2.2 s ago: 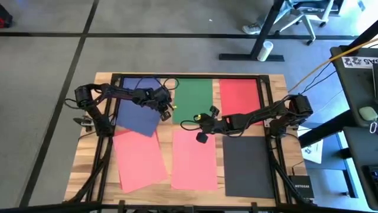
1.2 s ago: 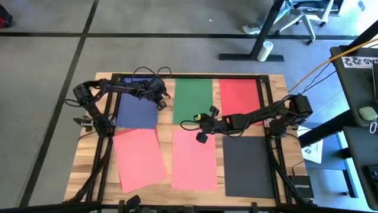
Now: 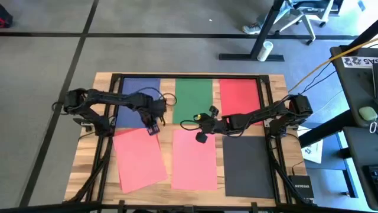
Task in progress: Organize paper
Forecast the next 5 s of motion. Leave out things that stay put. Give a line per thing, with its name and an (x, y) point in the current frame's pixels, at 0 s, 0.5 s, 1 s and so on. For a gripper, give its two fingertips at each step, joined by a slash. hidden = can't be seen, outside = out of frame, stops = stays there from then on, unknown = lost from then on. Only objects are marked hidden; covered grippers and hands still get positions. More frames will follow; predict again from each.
pink paper sheet: (139, 159) (139, 159) (128, 168) (132, 167) stops
red paper sheet: (138, 158) (138, 158) (129, 165) stops
left gripper: (164, 125)/(165, 124) (155, 151)/(159, 147) (148, 163)/(151, 162) (154, 156)/(158, 155) (161, 138)/(164, 136) (162, 130)/(165, 128) (162, 128)/(165, 125) (162, 126)/(165, 123) (161, 130)/(164, 128) (159, 146)/(164, 144) (160, 146)/(164, 144)

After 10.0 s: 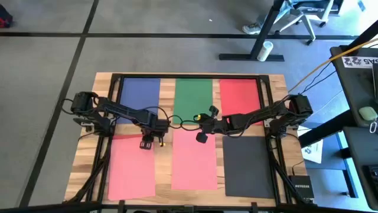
left gripper: (161, 146)/(165, 144) (159, 146)/(164, 144) (162, 146)/(166, 144) (162, 146)/(167, 144) (162, 146)/(167, 144) (162, 146)/(166, 143) (166, 143)/(169, 141) (170, 141)/(171, 139) stops

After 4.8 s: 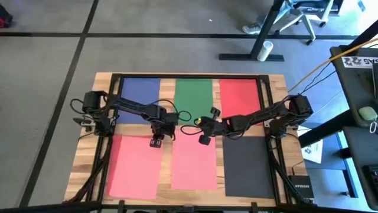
pink paper sheet: (138, 167) (137, 168) (137, 169) (136, 170) (136, 170) (136, 170) (136, 170) (136, 170) (142, 169) (155, 168) (169, 167)
left gripper: (173, 141)/(174, 139) (171, 145)/(172, 143) (171, 146)/(173, 144) (172, 147)/(173, 145) (173, 147)/(174, 145) (174, 147)/(175, 145) (173, 148)/(175, 147) (172, 150)/(174, 149) (175, 148)/(176, 146) (180, 139)/(182, 138) (186, 131)/(188, 129)
right gripper: (195, 122)/(196, 120) (195, 122)/(196, 120) (195, 122)/(196, 120) (195, 122)/(196, 120) (195, 122)/(196, 120) (195, 122)/(196, 120) (195, 122)/(196, 120) (195, 122)/(196, 120) (198, 122)/(199, 119) (205, 121)/(206, 118) (211, 121)/(213, 118)

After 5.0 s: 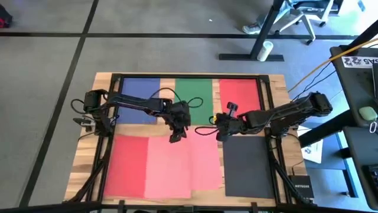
pink paper sheet: (169, 167) (179, 162) (185, 156) (189, 154) (192, 153) (193, 154) stops
left gripper: (186, 131)/(188, 129) (193, 129)/(195, 127) (200, 126)/(201, 124) (205, 126)/(206, 124) (208, 126)/(210, 124) (210, 127)/(213, 125) (201, 134)/(206, 130) (172, 160)/(178, 158) (169, 170)/(173, 168) (168, 177)/(170, 176) (167, 181)/(169, 180)
right gripper: (211, 121)/(213, 118) (211, 121)/(213, 118) (211, 121)/(213, 118) (211, 121)/(213, 118) (211, 121)/(213, 118) (211, 121)/(213, 118) (211, 122)/(213, 120) (211, 135)/(213, 132) (210, 151)/(211, 147) (209, 160)/(210, 157) (208, 161)/(208, 157)

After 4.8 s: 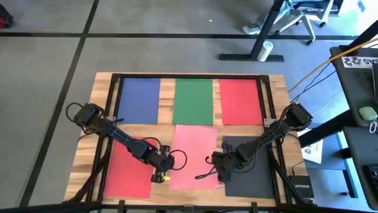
left gripper: (168, 180)/(170, 178) (166, 183)/(168, 182) (163, 190)/(165, 188) (165, 192)/(167, 190) (164, 191)/(167, 189) (166, 189)/(169, 188) (166, 192)/(169, 191) (164, 196)/(167, 194) (164, 198)/(166, 196) stops
right gripper: (208, 160)/(209, 157) (207, 161)/(208, 157) (207, 172)/(208, 168) (207, 173)/(207, 169) (207, 173)/(207, 169) (207, 173)/(207, 169) (207, 174)/(208, 171) (208, 177)/(209, 174) (208, 179)/(209, 176) stops

